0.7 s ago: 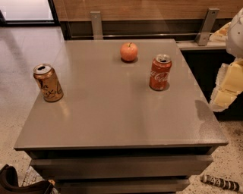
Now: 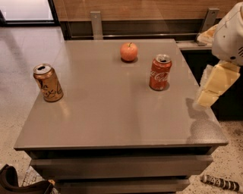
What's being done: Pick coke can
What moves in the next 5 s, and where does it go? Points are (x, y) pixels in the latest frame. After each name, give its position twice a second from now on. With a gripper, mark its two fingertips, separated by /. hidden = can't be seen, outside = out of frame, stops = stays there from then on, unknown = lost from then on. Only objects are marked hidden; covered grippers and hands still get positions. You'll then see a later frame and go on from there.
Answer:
robot gripper: (198, 108)/(198, 39) (156, 96)/(167, 34) (114, 85)/(136, 30) (84, 79)/(114, 28) (78, 85)/(108, 38) (63, 92)/(93, 47) (47, 98)/(78, 56) (41, 95)/(68, 60) (39, 86)/(54, 67) (39, 85)/(53, 68) (37, 86)/(51, 68)

